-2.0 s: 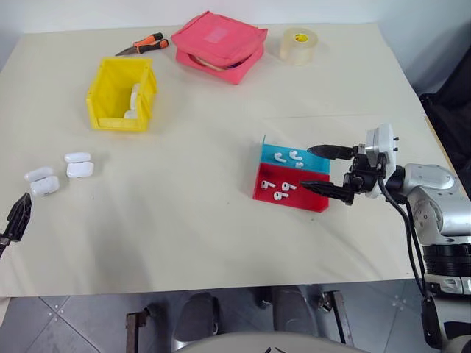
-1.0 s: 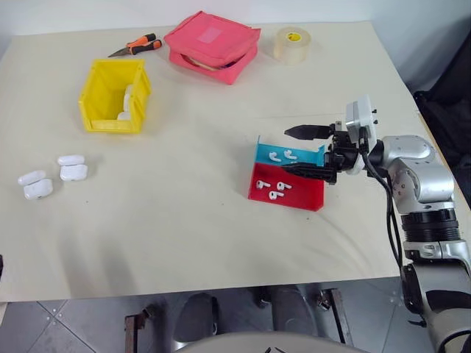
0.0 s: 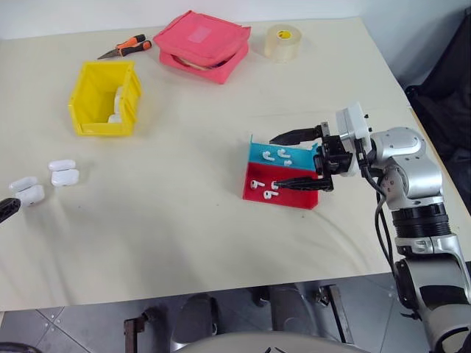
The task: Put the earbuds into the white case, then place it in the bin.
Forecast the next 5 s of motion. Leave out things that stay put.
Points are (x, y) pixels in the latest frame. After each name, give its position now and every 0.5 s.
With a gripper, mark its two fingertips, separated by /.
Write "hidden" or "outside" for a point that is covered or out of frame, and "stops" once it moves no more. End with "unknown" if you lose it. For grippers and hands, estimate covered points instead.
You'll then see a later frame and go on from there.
white earbud charging case: (27, 191) (24, 194) (21, 196) (18, 198) (17, 199) (15, 199) (9, 194) (93, 170) (178, 146) (200, 169) (202, 174)
left gripper: (0, 184)/(20, 201) (0, 189)/(29, 201) (0, 194)/(38, 200) (0, 199)/(46, 199) (0, 200)/(43, 198) (0, 201)/(40, 198) (0, 197)/(32, 193) (88, 165)/(111, 182) (177, 133)/(190, 171) (199, 155)/(209, 194) (202, 161)/(210, 198)
right gripper: (269, 142)/(273, 184) (271, 142)/(275, 184) (274, 143)/(277, 184) (275, 143)/(278, 185) (275, 144)/(277, 184) (274, 144)/(277, 184) (277, 143)/(279, 184) (282, 150)/(281, 190) (288, 157)/(283, 196) (302, 169)/(290, 208) (307, 172)/(290, 204)

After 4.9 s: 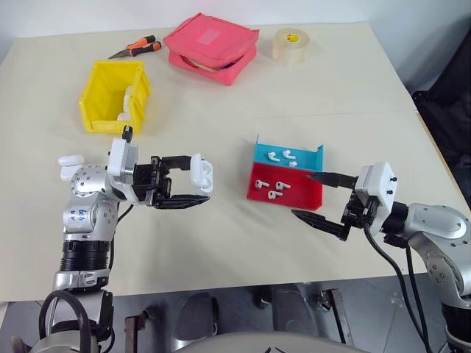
white earbud charging case: (202, 174) (202, 175) (201, 175) (203, 176) (207, 181) (208, 183) stops
white earbud: (274, 194) (276, 195) (282, 196) (286, 196) (285, 196) (286, 196) (286, 196) (286, 196) (285, 196) (284, 196) (282, 192)
white earbud: (288, 154) (290, 155) (298, 157) (301, 157) (300, 157) hidden hidden hidden hidden hidden hidden
left gripper: (202, 160)/(210, 198) (202, 163)/(211, 199) (201, 162)/(210, 198) (203, 163)/(211, 200) (207, 167)/(215, 205) (208, 170)/(216, 207) stops
right gripper: (307, 175)/(291, 210) (308, 160)/(284, 177) (314, 172)/(293, 197) (322, 185)/(305, 215) (328, 194)/(313, 227) (310, 191)/(297, 220) (292, 187)/(281, 213) (287, 187)/(277, 210) (286, 187)/(276, 210) (283, 191)/(277, 203) (280, 188)/(276, 196)

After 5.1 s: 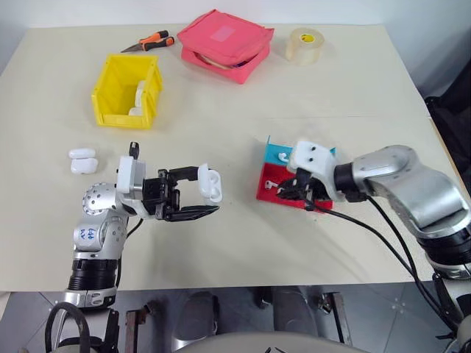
white earbud charging case: (210, 185) (213, 186) (214, 184) (211, 182) (212, 181) (213, 180) (206, 174) (199, 167) (197, 162) (194, 157) (190, 152)
white earbud: (281, 190) (254, 179) (225, 171) (211, 163) (214, 165) (219, 168) (213, 164) (205, 158) (203, 154) (199, 149) (195, 145)
left gripper: (210, 171)/(219, 207) (214, 172)/(222, 209) (215, 171)/(223, 208) (211, 168)/(222, 206) (213, 167)/(224, 206) (212, 166)/(224, 203) (206, 161)/(219, 198) (198, 154)/(214, 192) (195, 150)/(212, 187) (190, 146)/(209, 182) (186, 141)/(206, 177)
right gripper: (280, 187)/(276, 195) (250, 173)/(248, 184) (221, 163)/(219, 177) (207, 155)/(204, 169) (211, 158)/(208, 171) (216, 161)/(214, 175) (214, 156)/(211, 176) (220, 145)/(214, 175) (235, 132)/(228, 161) (267, 137)/(258, 163) (298, 142)/(288, 165)

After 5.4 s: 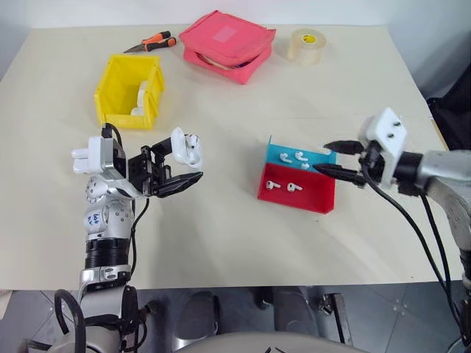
white earbud charging case: (187, 149) (188, 153) (189, 157) (190, 160) (189, 160) (192, 161) (198, 158) (204, 155) (205, 161) (204, 162) (209, 161)
white earbud: (191, 141) (193, 145) (194, 149) (194, 152) (194, 152) (197, 153) (204, 150) (209, 148) (210, 154) (210, 154) (215, 153)
white earbud: (300, 157) (299, 156) (296, 156) (294, 155) (293, 154) (276, 139) (248, 132) (217, 143) (201, 150) (204, 157) (211, 159)
left gripper: (182, 138)/(203, 173) (184, 142)/(205, 177) (185, 146)/(206, 181) (186, 149)/(206, 185) (186, 149)/(206, 184) (189, 149)/(208, 186) (196, 147)/(212, 183) (203, 144)/(217, 180) (205, 149)/(220, 186) (205, 152)/(219, 188) (208, 149)/(223, 186)
right gripper: (323, 146)/(312, 166) (311, 141)/(300, 159) (303, 142)/(293, 158) (297, 143)/(287, 157) (294, 146)/(288, 155) (275, 134)/(271, 143) (246, 127)/(243, 138) (214, 137)/(210, 150) (198, 143)/(194, 156) (202, 151)/(197, 164) (208, 151)/(203, 165)

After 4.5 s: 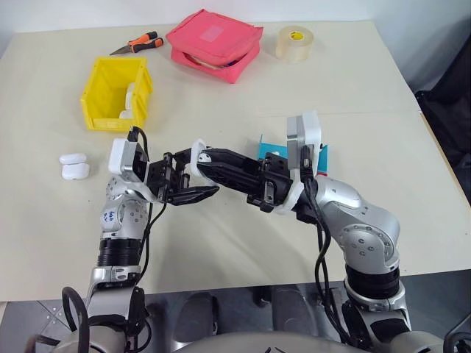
white earbud charging case: (204, 162) (209, 161) (213, 161) (213, 162) (212, 163) (207, 160) (206, 159) (220, 169) (225, 167) (214, 151) (172, 107)
white earbud: (210, 154) (215, 153) (220, 153) (219, 154) (218, 155) (213, 152) (212, 151) (224, 162) (227, 160) (214, 143) (169, 101)
white earbud: (204, 157) (211, 159) (218, 162) (220, 167) (219, 169) (213, 167) (213, 167) (224, 175) (228, 174) (217, 157) (177, 112)
left gripper: (205, 152)/(219, 188) (208, 149)/(223, 186) (213, 150)/(226, 187) (212, 151)/(225, 188) (211, 152)/(225, 188) (205, 149)/(220, 185) (204, 148)/(218, 183) (219, 156)/(225, 188) (224, 154)/(229, 185) (210, 137)/(221, 167) (163, 97)/(186, 120)
right gripper: (202, 151)/(197, 164) (208, 151)/(203, 165) (216, 154)/(211, 169) (218, 160)/(213, 175) (217, 162)/(212, 177) (218, 171)/(212, 189) (224, 173)/(221, 189) (244, 152)/(243, 156) (225, 155)/(223, 158) (248, 146)/(247, 149) (278, 136)/(273, 158)

